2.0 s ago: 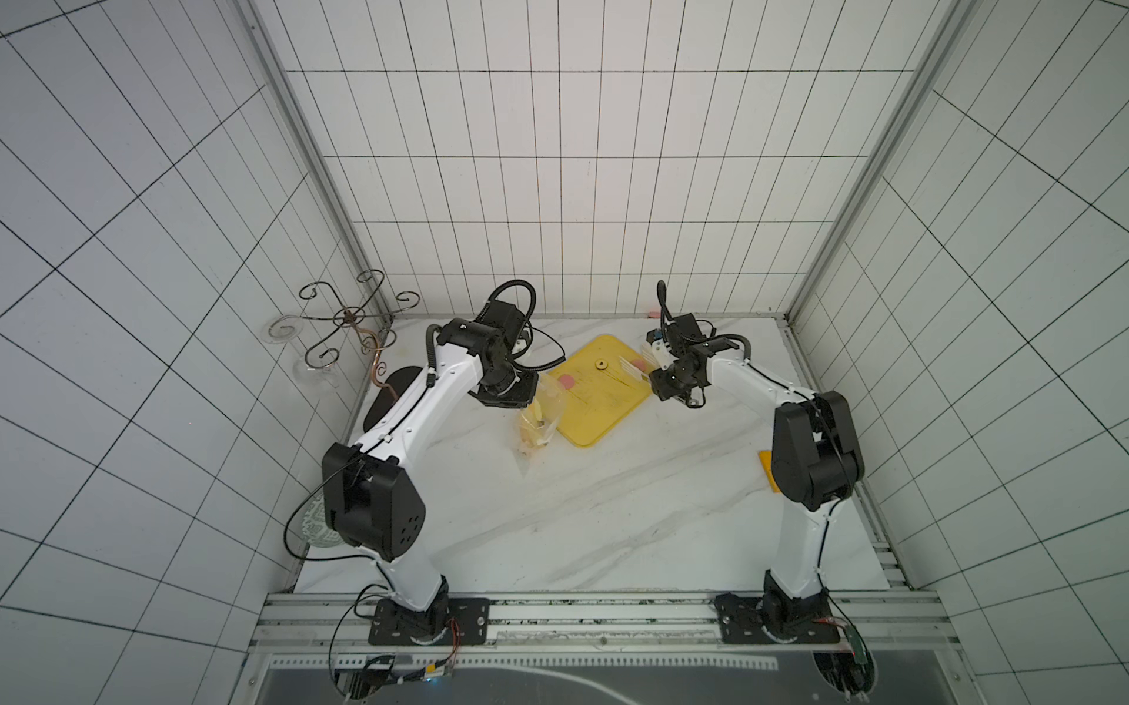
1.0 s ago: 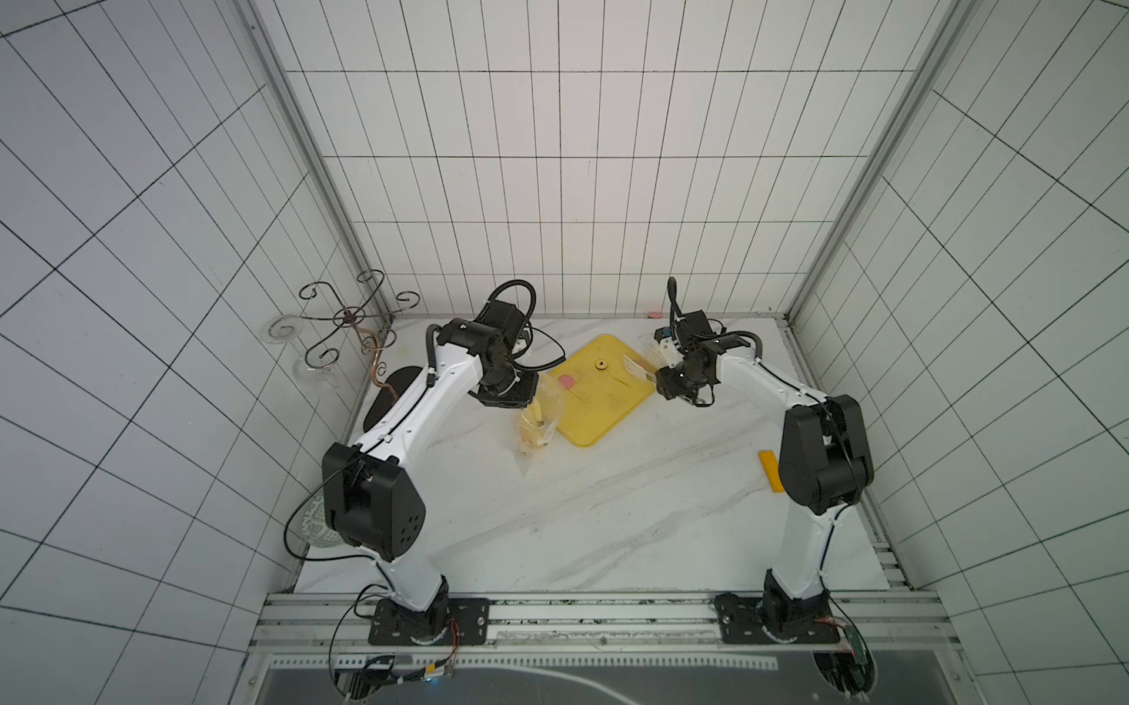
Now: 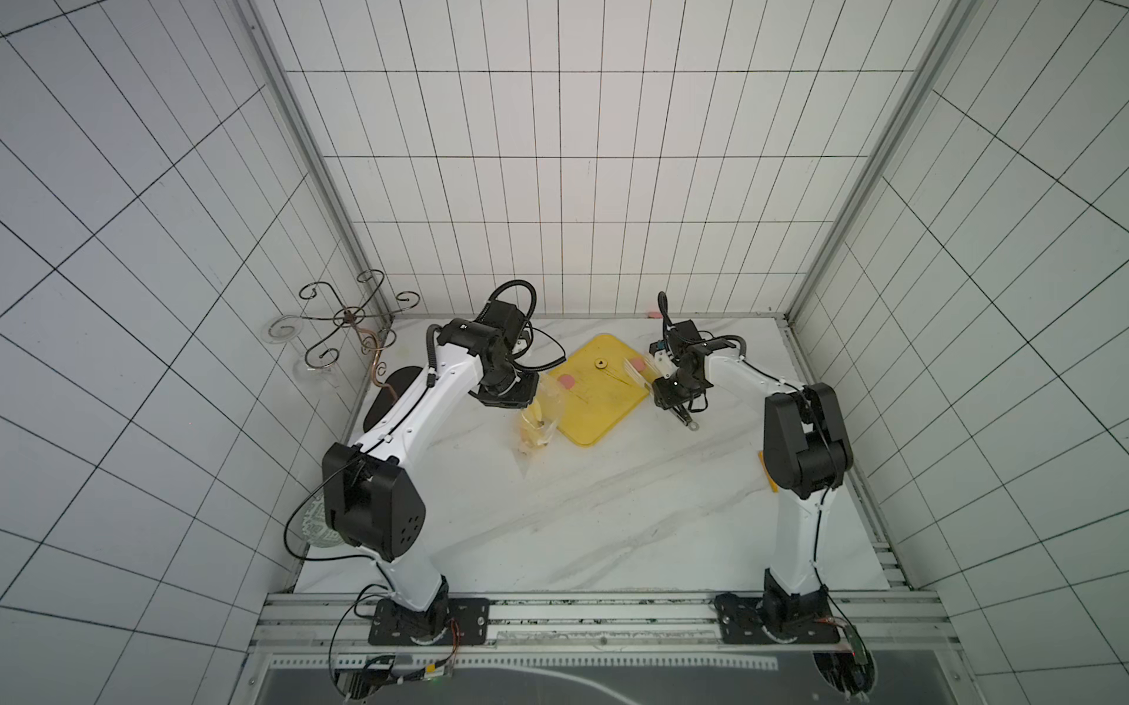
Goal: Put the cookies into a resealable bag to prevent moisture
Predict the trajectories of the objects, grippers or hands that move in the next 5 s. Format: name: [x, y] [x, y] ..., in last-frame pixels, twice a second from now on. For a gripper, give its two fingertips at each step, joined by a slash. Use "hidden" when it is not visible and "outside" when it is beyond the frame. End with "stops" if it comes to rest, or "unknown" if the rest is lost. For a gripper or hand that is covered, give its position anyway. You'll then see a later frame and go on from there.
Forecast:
metal tongs with cream tips: [661, 391] [658, 387] [654, 382] [651, 369] [625, 384] [598, 408] [610, 397] [627, 391] [631, 384] [628, 374] [627, 361]
pink rectangular cookie: [635, 368] [633, 365] [631, 362] [628, 352] [593, 364] [557, 388] [530, 442] [524, 453] stops
yellow cookie with dark centre: [602, 365] [601, 364] [600, 363] [600, 363] [600, 363] hidden hidden [600, 363] [600, 363] [600, 363] [598, 341]
right gripper: [660, 398]/[670, 390] [656, 394]/[666, 386] [652, 389]/[661, 382] [650, 373]/[657, 366] [624, 390]/[631, 382] [596, 416]/[603, 406] [609, 410]/[620, 395] [626, 402]/[637, 388] [630, 393]/[641, 380] [624, 381]/[635, 370] [625, 369]/[634, 361]

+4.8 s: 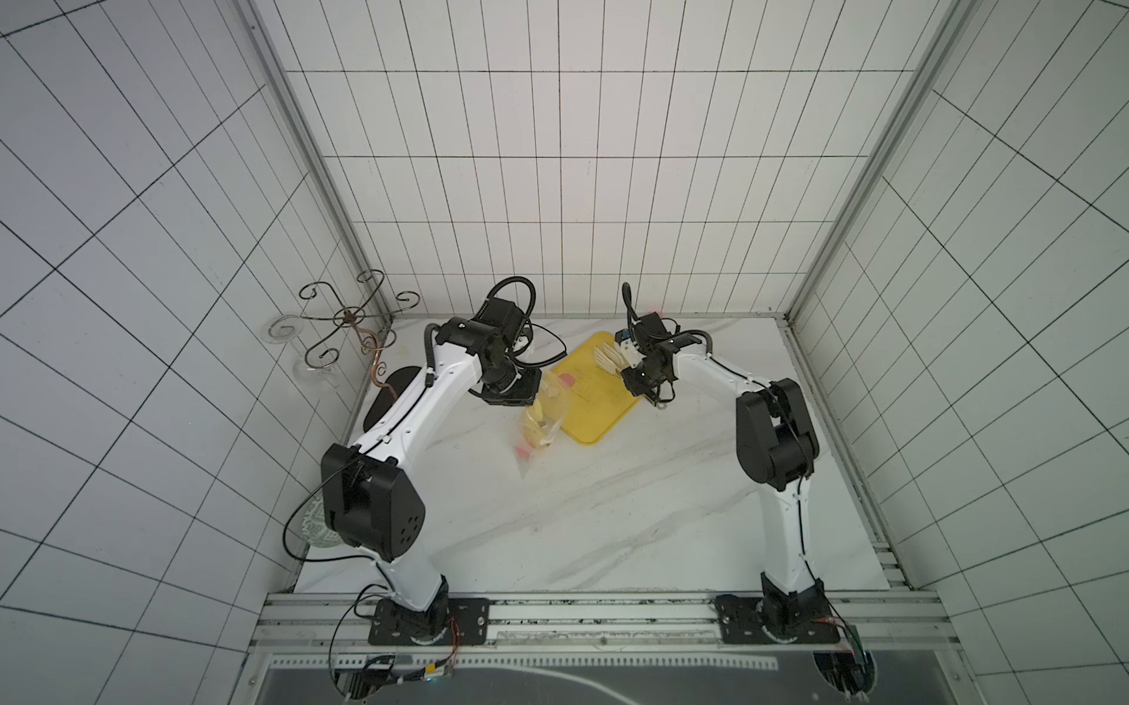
metal tongs with cream tips: [628, 375] [624, 340] [602, 404] [595, 411] [633, 375] [618, 383] [602, 390] [596, 400] [596, 385] [604, 368] [608, 385]
yellow cookie with dark centre: [602, 360] [593, 312] [561, 381] [548, 404] [536, 432] stops
pink round cookie: [566, 381] [566, 381] hidden [566, 381] [566, 381] [566, 381] [566, 381] [566, 379] [566, 365] [573, 345] [569, 358]
right gripper: [624, 381]/[633, 372] [626, 352]/[635, 345] [598, 411]/[607, 402] [596, 421]/[604, 411] [632, 391]/[644, 377] [617, 397]/[628, 383] [603, 402]/[613, 389] [593, 407]/[602, 397] [595, 392]/[602, 385] [602, 375]/[610, 368] [608, 396]/[617, 387]

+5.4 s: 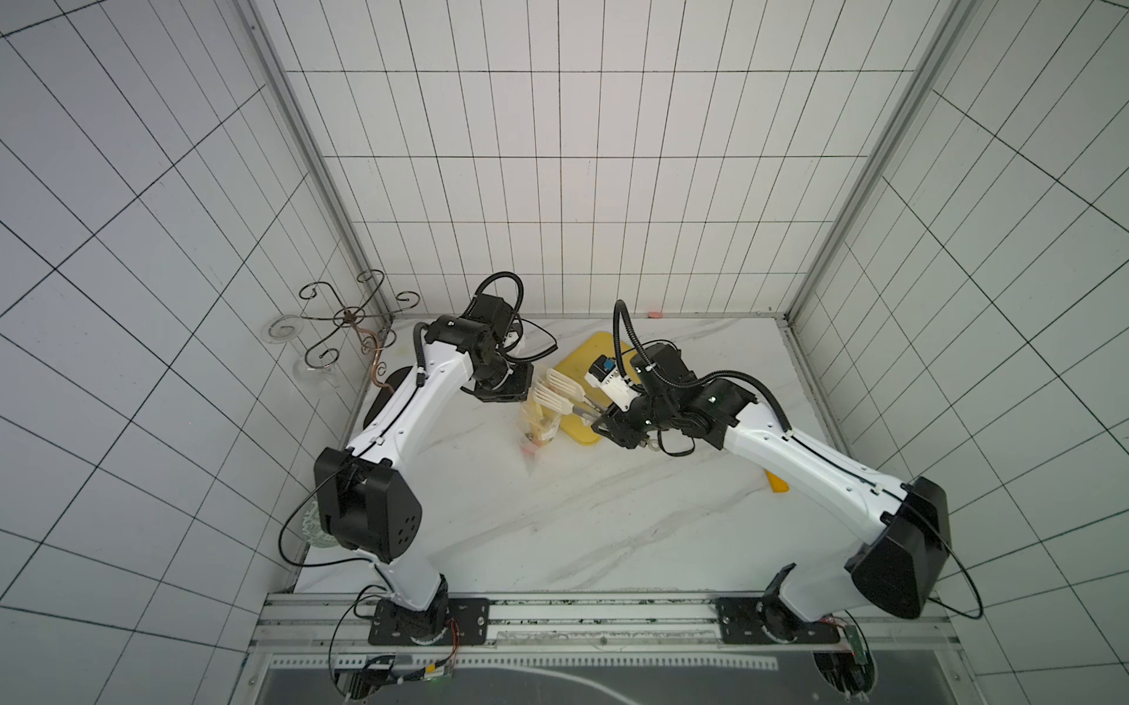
clear resealable bag: [542, 419] [536, 421] [524, 420] [518, 424] [515, 426] [515, 428] [519, 428] [525, 423] [530, 423] [522, 424] [515, 421]
metal tongs with cream tips: [591, 411] [601, 399] [627, 380] [597, 410] [584, 409] [581, 406] [587, 384] [598, 389] [584, 410] [609, 386] [607, 397]
pink round cookie: [554, 390] [527, 430] [518, 416] [513, 417] [510, 419] [510, 421] [514, 423] [518, 423] [520, 424] [515, 425] [508, 423]
yellow cookie: hidden hidden [547, 393] [547, 393] [547, 393] [545, 390] [555, 367] [558, 361] [546, 388] [528, 417] [515, 418]
right gripper: [593, 419]/[600, 411] [602, 415]/[613, 399] [627, 395]/[639, 381] [601, 423]/[612, 409] [588, 418]/[597, 407] [586, 413]/[593, 405] [591, 394]/[598, 387] [598, 398]/[605, 390] [589, 420]/[596, 410] [608, 401]/[620, 386] [610, 407]/[621, 393]

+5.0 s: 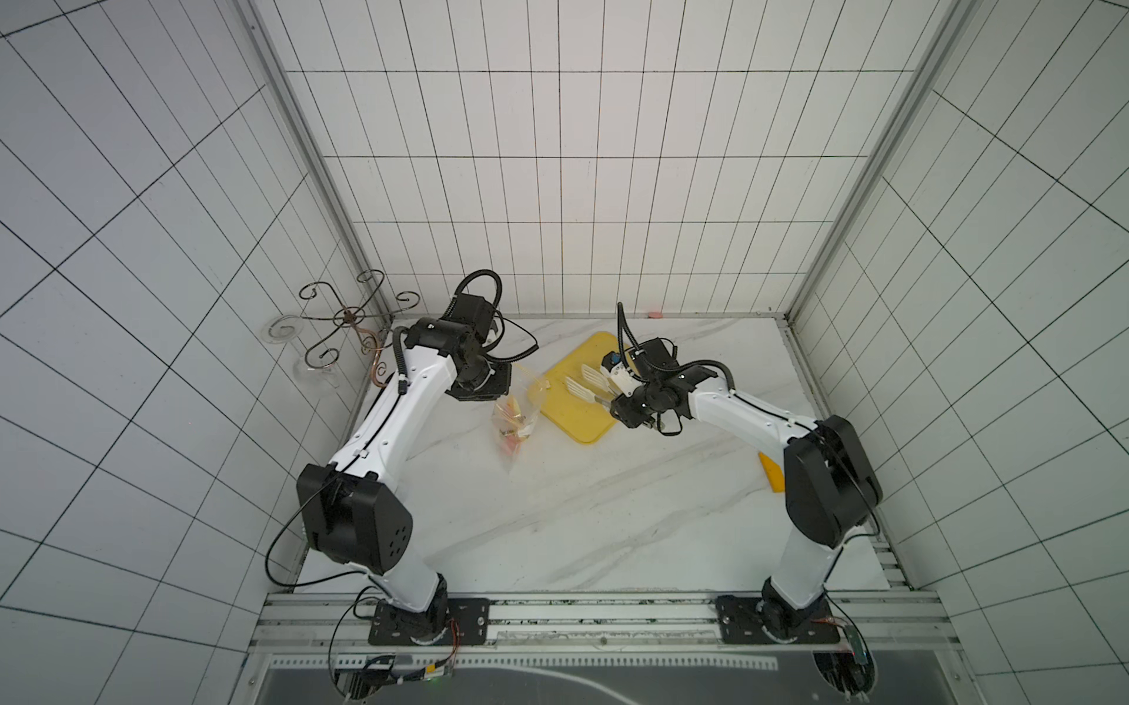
clear resealable bag: [515, 421] [515, 421] [515, 421] [515, 421] [520, 421] [531, 419] [531, 421] [532, 423] [543, 430] [560, 436] [564, 434]
metal tongs with cream tips: [607, 397] [586, 392] [581, 391] [586, 374] [597, 368] [580, 398] [580, 400] [610, 382] [624, 379] [613, 393] [612, 402]
pink rectangular cookie: [512, 446] [512, 446] [512, 446] [512, 446] [510, 446] [524, 444] [520, 446] [523, 453] [532, 462] [548, 468] [550, 467]
yellow cookie with dark centre: [520, 432] [520, 432] [520, 432] [520, 432] [522, 432] [533, 430] [531, 432] [530, 437] [534, 446] [550, 452] [552, 450]
pink round cookie: [508, 423] [508, 423] [508, 423] [508, 423] [510, 424] [522, 423] [520, 425] [524, 427] [535, 430] [552, 435] [554, 432]
yellow cookie: [515, 418] [515, 418] [515, 418] [515, 418] [517, 418] [531, 418] [529, 419] [534, 426] [544, 437] [562, 445] [564, 444]
yellow cookie: [552, 379] [552, 379] [552, 379] [555, 357] [560, 342] [540, 379] [538, 405] [540, 416] [550, 431] [569, 439] [571, 439]
left gripper: [501, 393]/[505, 390] [501, 393]/[505, 390] [501, 393]/[505, 390] [501, 393]/[505, 390] [509, 391]/[513, 387] [513, 390]/[517, 386] [513, 390]/[517, 386] [517, 395]/[520, 391] [524, 402]/[528, 399] [540, 410]/[543, 406] [545, 409]/[548, 406]
right gripper: [610, 407]/[621, 393] [585, 401]/[596, 390] [580, 399]/[588, 390] [586, 382]/[593, 374] [599, 378]/[606, 370] [586, 411]/[593, 402] [586, 414]/[595, 402] [611, 395]/[622, 383] [623, 391]/[636, 379] [618, 405]/[630, 391] [614, 410]/[631, 396]

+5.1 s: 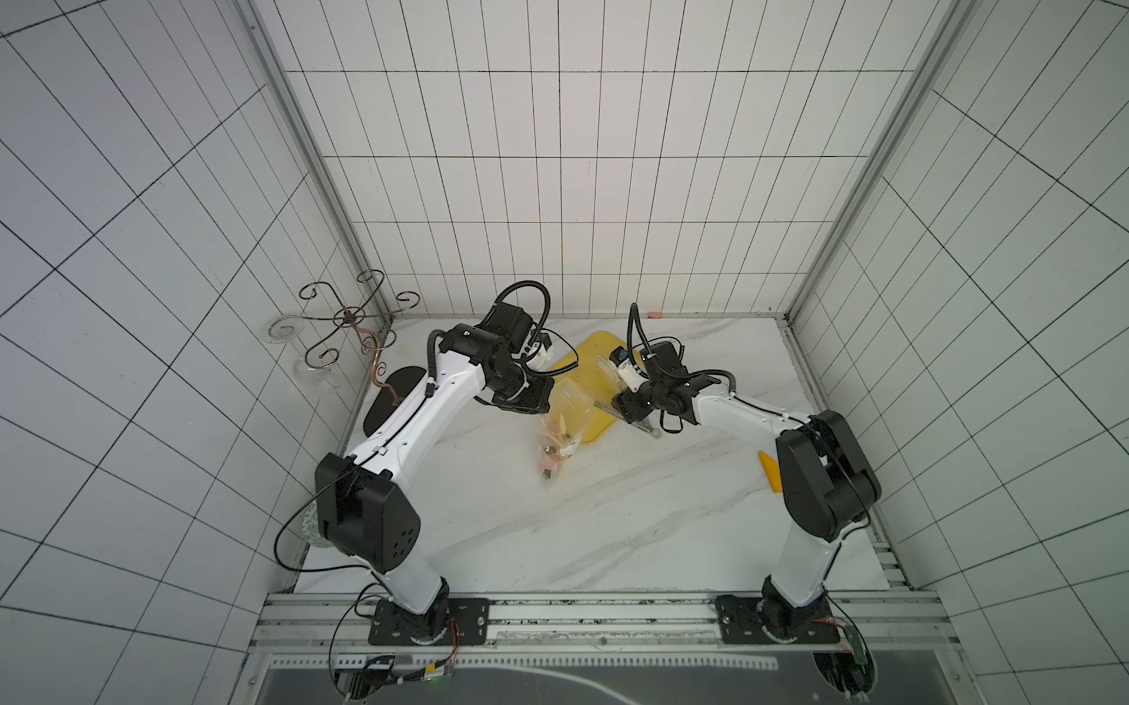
clear resealable bag: [564, 434] [564, 432] [568, 432] [568, 435] [568, 442] [573, 462] [597, 475] [584, 457] stops
pink rectangular cookie: [550, 467] [549, 465] [552, 462] [554, 460] [554, 464] [557, 480] [582, 507] [563, 475] stops
yellow cookie with dark centre: [552, 449] [552, 448] [558, 446] [561, 448] [563, 453] [567, 471] [591, 496] [579, 475] stops
pink round cookie: [554, 432] [554, 430] [558, 430] [559, 434] [561, 439] [565, 464] [586, 499] [569, 471] stops
yellow cookie: [564, 444] [564, 442] [568, 442] [570, 446] [571, 451] hidden [602, 493] [592, 480] stops
yellow cookie: [571, 439] [571, 437] [575, 437] [577, 439] [577, 444] hidden [610, 484] [606, 476] stops
left gripper: [545, 409]/[549, 405] [543, 407]/[547, 404] [556, 409]/[559, 405] [563, 414]/[566, 411] [564, 416]/[568, 412] [573, 416]/[582, 409] [563, 380]/[557, 369] [568, 443]/[548, 418] [579, 445]/[570, 427] [579, 435]/[577, 430] [579, 438]/[579, 435]
right gripper: [614, 411]/[632, 397] [619, 404]/[635, 395] [596, 425]/[603, 400] [584, 434]/[593, 418] [584, 442]/[589, 435] [589, 444]/[593, 441] [600, 452]/[602, 448] [592, 443]/[594, 439] [587, 445]/[589, 440] [587, 446]/[589, 439] [610, 415]/[619, 401]

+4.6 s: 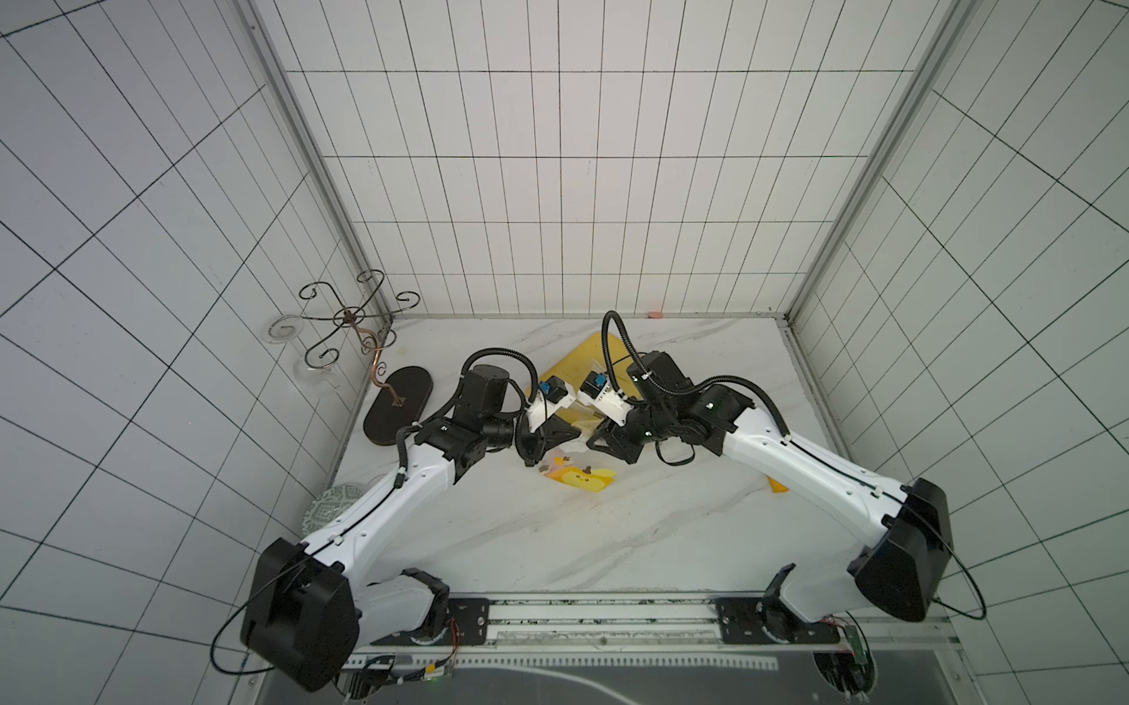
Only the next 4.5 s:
right gripper: [587, 446]/[589, 439] [609, 415]/[618, 402] [587, 437]/[596, 432] [579, 439]/[581, 436] [582, 442]/[584, 439] [584, 442]/[586, 439] [590, 446]/[592, 442] [602, 448]/[603, 444] [614, 449]/[615, 445] [625, 449]/[627, 446]

